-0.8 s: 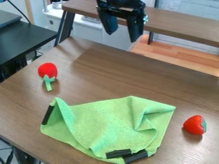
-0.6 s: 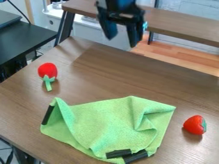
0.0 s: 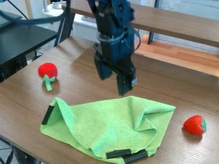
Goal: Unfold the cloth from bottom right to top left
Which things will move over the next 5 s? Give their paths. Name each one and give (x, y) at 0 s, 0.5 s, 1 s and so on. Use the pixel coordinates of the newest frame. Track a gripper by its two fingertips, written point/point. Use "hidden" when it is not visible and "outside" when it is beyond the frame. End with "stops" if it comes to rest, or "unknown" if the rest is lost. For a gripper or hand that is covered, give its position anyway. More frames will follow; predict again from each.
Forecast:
green cloth with black tape: (109, 126) (109, 126) (109, 126) (109, 126) (109, 126) (109, 126) (109, 126) (109, 126) (109, 127) (111, 125) (112, 121)
black robot gripper: (104, 79)/(122, 95) (97, 106)/(111, 128) (98, 119)/(109, 143) (99, 131)/(108, 156) (102, 136)/(110, 160) (105, 143)/(111, 163) (108, 151)/(112, 163) (108, 157)/(111, 163) (107, 149)/(110, 151) (114, 108)/(117, 110) (113, 84)/(116, 86)

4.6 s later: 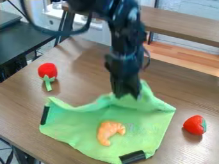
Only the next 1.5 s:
green cloth with black tape: (111, 125) (113, 120) (114, 115) (116, 110)
black robot gripper: (116, 96)/(120, 98) (112, 81)/(115, 83) (107, 67)/(111, 68) (103, 53)/(106, 54)

